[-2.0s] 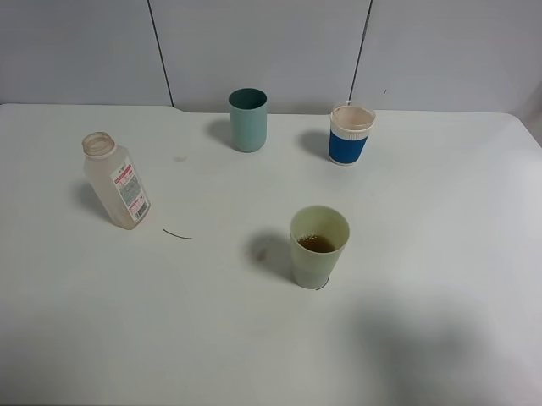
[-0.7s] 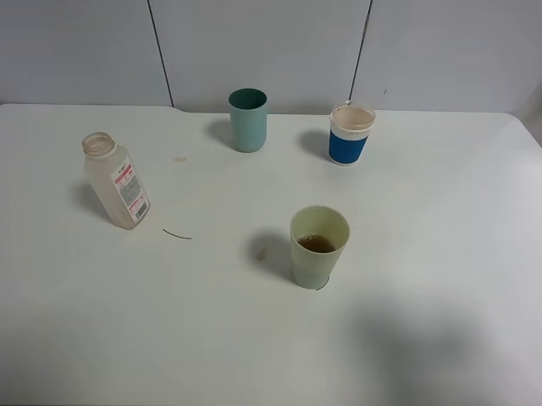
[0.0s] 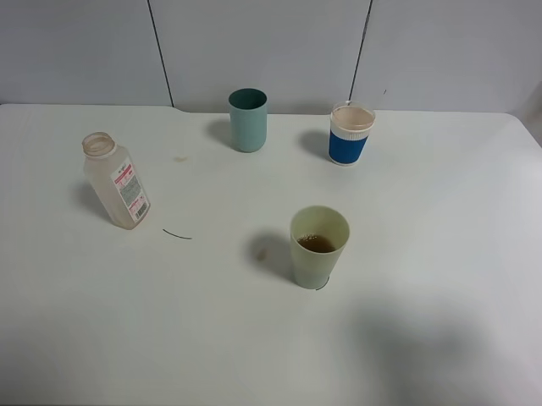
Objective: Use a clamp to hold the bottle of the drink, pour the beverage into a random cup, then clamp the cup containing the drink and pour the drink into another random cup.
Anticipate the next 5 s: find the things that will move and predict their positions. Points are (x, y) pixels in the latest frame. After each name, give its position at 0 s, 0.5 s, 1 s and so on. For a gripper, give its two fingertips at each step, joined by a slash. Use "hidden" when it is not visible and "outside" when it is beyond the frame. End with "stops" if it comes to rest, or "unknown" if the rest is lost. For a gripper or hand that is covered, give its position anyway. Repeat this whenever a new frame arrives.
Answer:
black robot gripper: outside outside outside outside outside outside (399, 129)/(449, 108) (348, 144)/(402, 118) (304, 199)/(370, 149) (299, 218)/(360, 163) (303, 220)/(368, 171)

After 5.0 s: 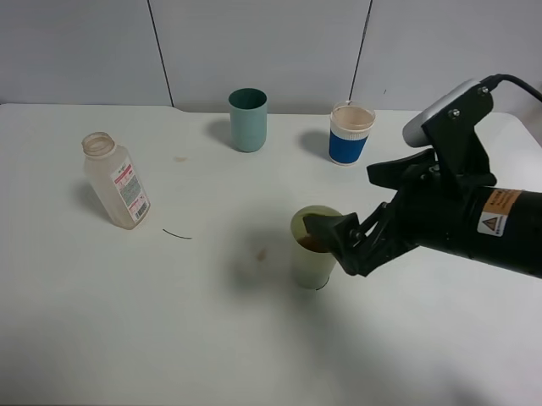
black robot gripper: (303, 220)/(368, 171) (312, 233)/(375, 189) (315, 253)/(377, 212) (315, 283)/(374, 238) (317, 295)/(371, 248) (302, 281)/(354, 230) (309, 283)/(361, 230) (306, 292)/(356, 240) (300, 303)/(347, 252) (297, 290)/(344, 248) (294, 278)/(341, 243)

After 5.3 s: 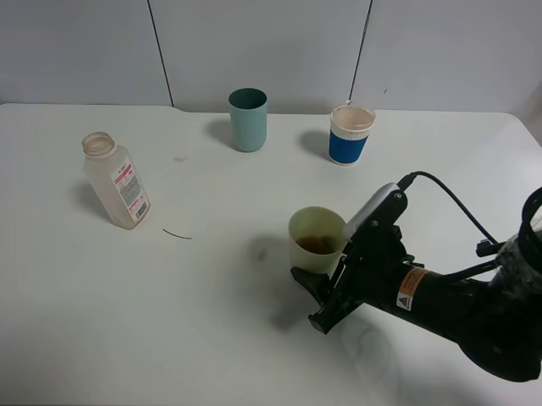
pale green cup: (316, 247) (321, 243) (340, 211) (366, 179) (358, 152) (339, 137) (325, 138) (366, 121) (401, 95) (407, 87) (409, 83)
black robot gripper: (292, 271)/(339, 241) (295, 266)/(343, 238) (310, 230)/(357, 216) (330, 198)/(378, 185) (323, 173)/(372, 161) (306, 155)/(353, 144) (302, 148)/(339, 136) (345, 127)/(380, 118) (377, 102)/(412, 94) (382, 95)/(419, 86) (383, 92)/(422, 82)

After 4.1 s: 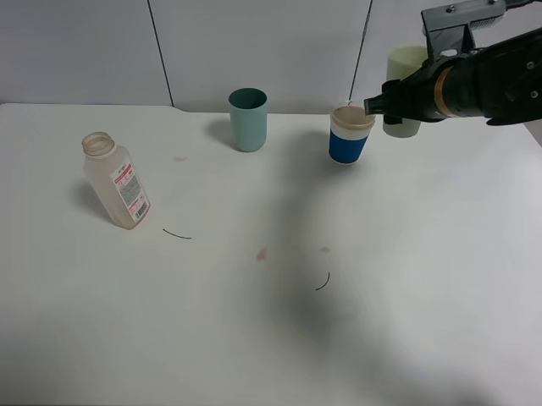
pale green cup: (406, 90) (407, 86) (409, 82) (405, 77) (392, 69) (399, 64) (404, 60) (405, 58) (406, 56) stops
black robot gripper: (381, 98)/(417, 90) (382, 95)/(419, 85) (383, 91)/(422, 81) (379, 89)/(419, 76) (367, 91)/(405, 66) (374, 90)/(408, 57) (380, 88)/(413, 49) (384, 88)/(413, 44) (386, 87)/(414, 40) (388, 86)/(414, 37) (392, 86)/(414, 34)

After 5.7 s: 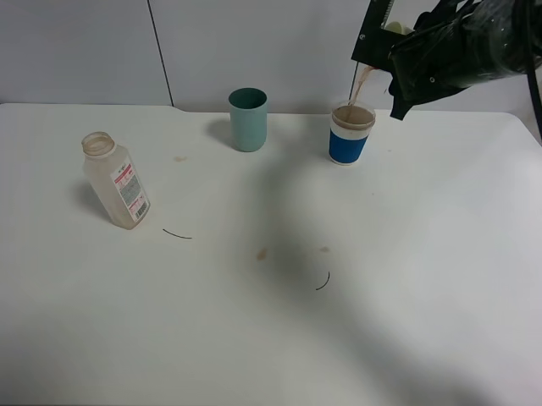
pale green cup: (406, 52) (405, 53) (405, 53) (405, 54) (404, 57) (403, 60) (400, 64) (395, 67) (391, 60) (374, 43) (345, 22)
black robot gripper: (394, 86)/(412, 32) (395, 87)/(411, 32) (397, 87)/(411, 32) (398, 88)/(410, 32) (401, 89)/(407, 33) (405, 89)/(404, 34) (409, 89)/(398, 37) (410, 89)/(393, 40) (398, 88)/(393, 36) (367, 70)/(383, 24) (328, 37)/(356, 11)

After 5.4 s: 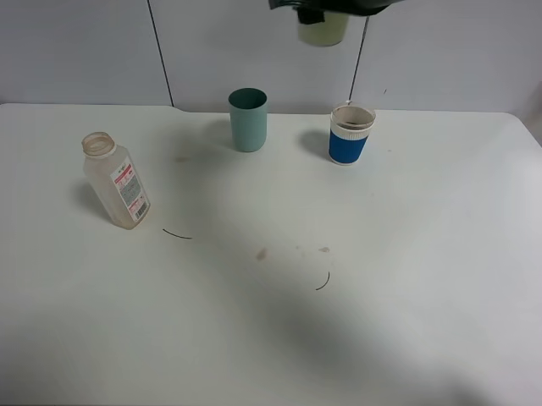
pale green cup: (324, 7) (220, 37) (251, 80) (280, 121) (282, 146) (283, 171) (284, 180) stops
black robot gripper: (300, 14)/(337, 2) (203, 46)/(236, 29) (228, 96)/(267, 80) (252, 145)/(297, 130) (256, 165)/(300, 150) (259, 186)/(304, 169) (261, 194)/(307, 175) (262, 194)/(309, 173) (262, 179)/(314, 161) (263, 164)/(319, 148) (263, 156)/(321, 142)

